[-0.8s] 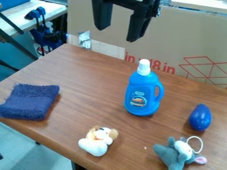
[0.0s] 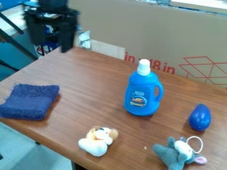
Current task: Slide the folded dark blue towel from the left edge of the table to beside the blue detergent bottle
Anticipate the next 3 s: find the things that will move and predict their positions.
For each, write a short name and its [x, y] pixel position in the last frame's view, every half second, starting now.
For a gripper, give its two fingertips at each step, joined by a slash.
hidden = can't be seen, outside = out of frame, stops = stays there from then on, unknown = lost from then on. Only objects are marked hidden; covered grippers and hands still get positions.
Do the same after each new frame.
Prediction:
folded dark blue towel: [29, 102] [29, 102] [29, 102] [28, 103] [48, 92] [81, 80] [94, 77]
black robot gripper: [38, 44]/[65, 52] [27, 67]/[51, 73] [17, 90]/[38, 94] [18, 103]/[39, 107] [39, 93]/[58, 99] [73, 80]/[89, 87] [84, 77]/[101, 83]

